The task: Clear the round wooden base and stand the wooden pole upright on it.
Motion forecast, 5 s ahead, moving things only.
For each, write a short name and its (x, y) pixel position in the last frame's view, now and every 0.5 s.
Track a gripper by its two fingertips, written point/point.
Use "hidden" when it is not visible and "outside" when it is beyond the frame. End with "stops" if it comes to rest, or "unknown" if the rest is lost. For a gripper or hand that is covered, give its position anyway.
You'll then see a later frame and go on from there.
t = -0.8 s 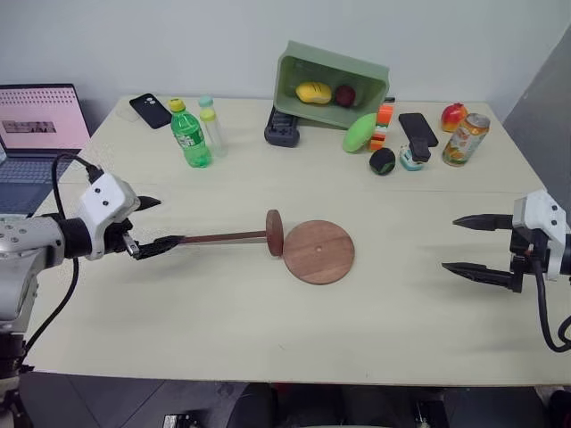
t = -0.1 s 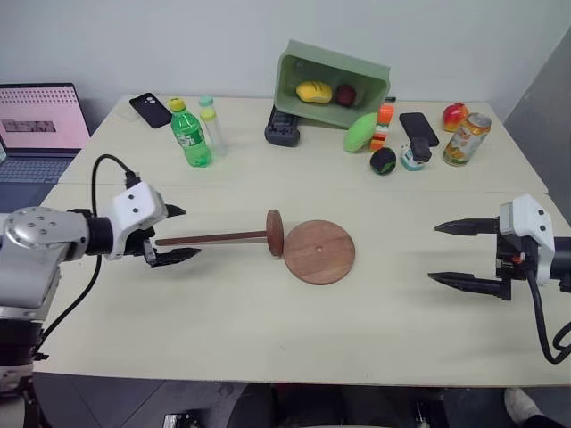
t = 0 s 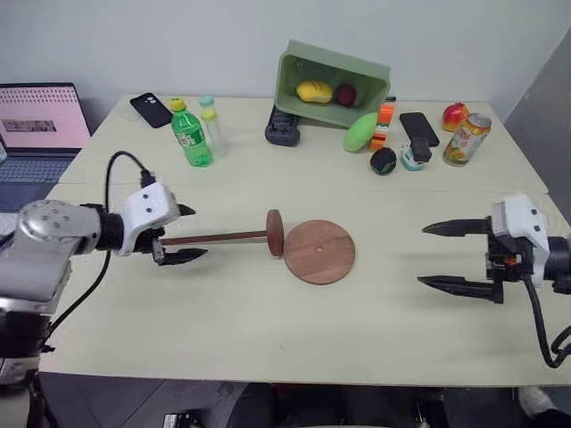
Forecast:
wooden pole with round disc top: (239, 235) (239, 235) (239, 235) (240, 235) (247, 202) (288, 160) (323, 145) (330, 154) (328, 164) stops
left gripper: (196, 212)/(209, 251) (237, 223)/(246, 257) (237, 228)/(242, 260) (238, 232)/(241, 249) (246, 204)/(247, 213) (297, 174)/(301, 181) (340, 166)/(344, 173) (345, 172)/(349, 179) (343, 179)/(347, 186) stops
right gripper: (422, 230)/(417, 278) (374, 233)/(372, 286) (366, 235)/(364, 289) (364, 235)/(363, 289) (368, 231)/(366, 285) (371, 236)/(358, 285) (368, 245)/(347, 288) (368, 243)/(347, 284) stops

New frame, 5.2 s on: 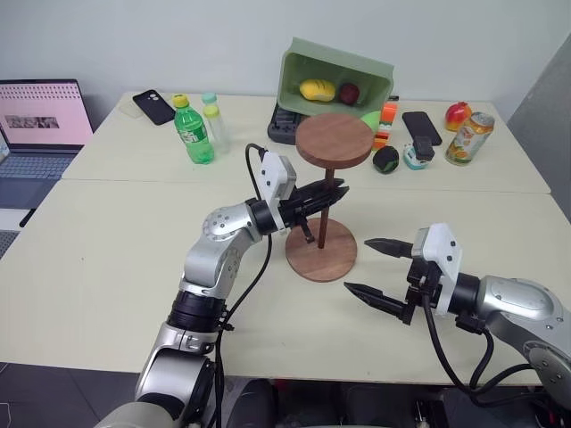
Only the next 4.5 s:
wooden pole with round disc top: (331, 167) (322, 169) (324, 174) (320, 175) (321, 177) (322, 178) (326, 175) stops
left gripper: (344, 181)/(350, 188) (337, 183)/(343, 189) (339, 186)/(344, 193) (335, 187)/(340, 193) (335, 189)/(340, 195) (331, 195)/(336, 205) (321, 209)/(327, 225) (307, 218)/(316, 238) (264, 226)/(270, 247) (238, 228)/(244, 250)
right gripper: (364, 242)/(344, 283) (363, 243)/(343, 284) (364, 241)/(343, 282) (364, 242)/(343, 283) (364, 242)/(343, 283) (364, 242)/(343, 283) (363, 241)/(343, 283) (368, 240)/(348, 281) (395, 235)/(375, 275) (411, 234)/(393, 275)

